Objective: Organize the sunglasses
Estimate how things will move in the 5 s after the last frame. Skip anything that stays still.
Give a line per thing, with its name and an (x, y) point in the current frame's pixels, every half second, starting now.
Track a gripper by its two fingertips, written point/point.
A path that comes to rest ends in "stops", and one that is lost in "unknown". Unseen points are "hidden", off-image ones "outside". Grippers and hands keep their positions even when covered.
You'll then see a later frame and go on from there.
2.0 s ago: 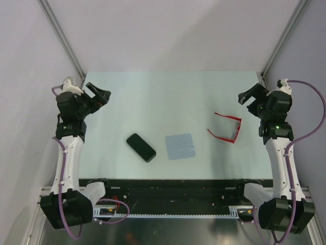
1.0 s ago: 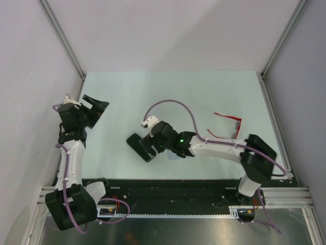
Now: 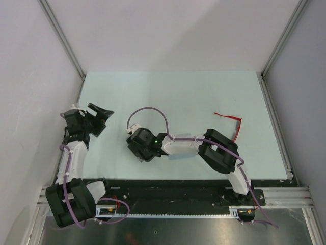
black glasses case: (141, 148) (147, 126) (155, 101) (150, 97) (147, 100) (147, 103) (146, 109) (145, 110) (154, 99) (147, 130) (139, 140)
robot's left gripper: (105, 125)/(112, 112) (113, 123)/(121, 111) (132, 102)/(139, 102) (147, 93)/(151, 99) (146, 93)/(148, 103) (145, 95)/(145, 109) (145, 101)/(144, 119) (148, 103)/(144, 124) (120, 79)/(126, 90) (106, 96)/(112, 91) (109, 112)/(115, 104)
robot's right gripper: (140, 155)/(151, 145) (145, 146)/(155, 139) (154, 105)/(164, 103) (150, 105)/(156, 102) (149, 111)/(152, 105) (153, 113)/(152, 105) (156, 117)/(153, 109) (157, 116)/(156, 109) (161, 104)/(166, 99) (148, 128)/(154, 125) (139, 139)/(144, 136)

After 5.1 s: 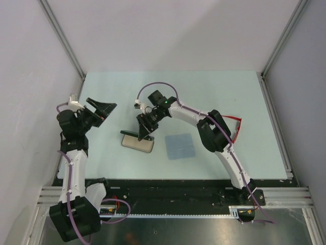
robot's left gripper: (109, 113)/(115, 104) (109, 113)/(116, 104) (110, 113)/(116, 105) (120, 105)/(128, 100) (152, 113)/(162, 113) (170, 130)/(177, 130) (165, 134)/(173, 135) (163, 133)/(174, 134) (162, 136)/(171, 137) (165, 137)/(168, 137) (167, 138)/(169, 138)
robot's right gripper: (140, 140)/(144, 136) (141, 140)/(146, 136) (143, 139)/(150, 133) (147, 115)/(157, 110) (179, 111)/(192, 109) (189, 125)/(198, 126) (188, 131)/(196, 131) (187, 131)/(195, 131) (186, 132)/(194, 133) (185, 134)/(192, 134) (187, 135)/(189, 135)

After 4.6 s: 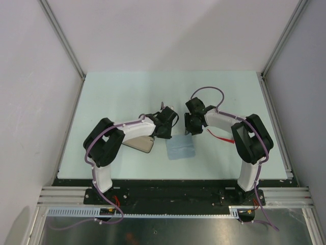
light blue cleaning cloth: (180, 146) (180, 146) (180, 146) (181, 147) (181, 148) (181, 150) (181, 152) (181, 153) stops
robot's left gripper: (165, 137)/(168, 137) (167, 138)/(169, 138) (169, 138)/(169, 138) (170, 139)/(170, 139) (171, 141)/(171, 141) (172, 145)/(172, 145) (172, 149)/(172, 149) (174, 152)/(174, 152) (173, 154)/(173, 154) (171, 151)/(175, 153) (170, 152)/(174, 153)
robot's right gripper: (186, 134)/(191, 134) (187, 135)/(189, 135) (188, 135)/(188, 135) (189, 135)/(189, 135) (189, 138)/(189, 138) (191, 141)/(191, 141) (191, 144)/(192, 144) (192, 146)/(192, 146) (191, 147)/(192, 147) (189, 144)/(195, 143) (188, 146)/(192, 146)

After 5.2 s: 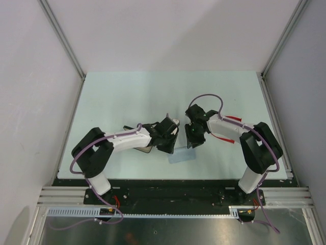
black glasses case: (138, 139) (138, 139) (138, 139) (138, 139) (138, 139) (138, 139) (140, 140) (147, 139) stops
robot's left gripper: (169, 151)/(173, 152) (169, 150)/(172, 151) (167, 148)/(171, 149) (155, 122)/(167, 123) (114, 124)/(120, 121) (115, 140)/(118, 138) (120, 143)/(121, 142) (130, 147)/(131, 146) (128, 149)/(134, 145) (149, 156)/(158, 152) (165, 158)/(171, 155)
robot's right gripper: (188, 147)/(192, 147) (189, 146)/(193, 146) (189, 145)/(193, 145) (181, 128)/(191, 128) (182, 130)/(190, 130) (183, 130)/(190, 130) (185, 132)/(192, 132) (190, 135)/(198, 136) (195, 140)/(205, 141) (195, 149)/(204, 149) (193, 149)/(200, 149)

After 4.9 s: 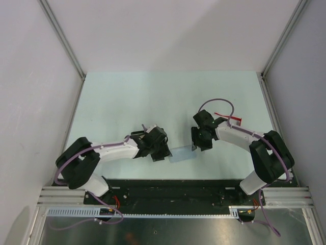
light blue cleaning cloth: (182, 154) (183, 154) (183, 154) (183, 154) (183, 154) (183, 154) (182, 154) (180, 152) (175, 150) (162, 148) (154, 145)
robot's left gripper: (164, 158)/(171, 155) (170, 156)/(173, 154) (169, 156)/(173, 154) (165, 156)/(170, 154) (166, 156)/(172, 154) (169, 155)/(174, 153) (171, 155)/(172, 154) (171, 154)/(171, 154) (167, 146)/(167, 146) (153, 147)/(153, 147) (144, 144)/(144, 144)
robot's right gripper: (193, 149)/(201, 149) (193, 150)/(198, 150) (191, 150)/(195, 150) (190, 150)/(195, 150) (190, 151)/(194, 150) (191, 151)/(192, 151) (191, 151)/(191, 151) (191, 151)/(191, 151) (184, 148)/(184, 148) (172, 144)/(172, 144) (162, 140)/(162, 140)

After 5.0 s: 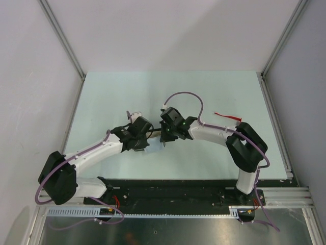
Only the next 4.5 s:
robot's left gripper: (144, 144)/(144, 144) (140, 145)/(140, 145) (139, 143)/(139, 143) (139, 143)/(139, 143) (138, 144)/(138, 144) (136, 144)/(139, 143) (134, 144)/(140, 143) (135, 145)/(141, 144) (137, 147)/(141, 146) (139, 146)/(140, 146)

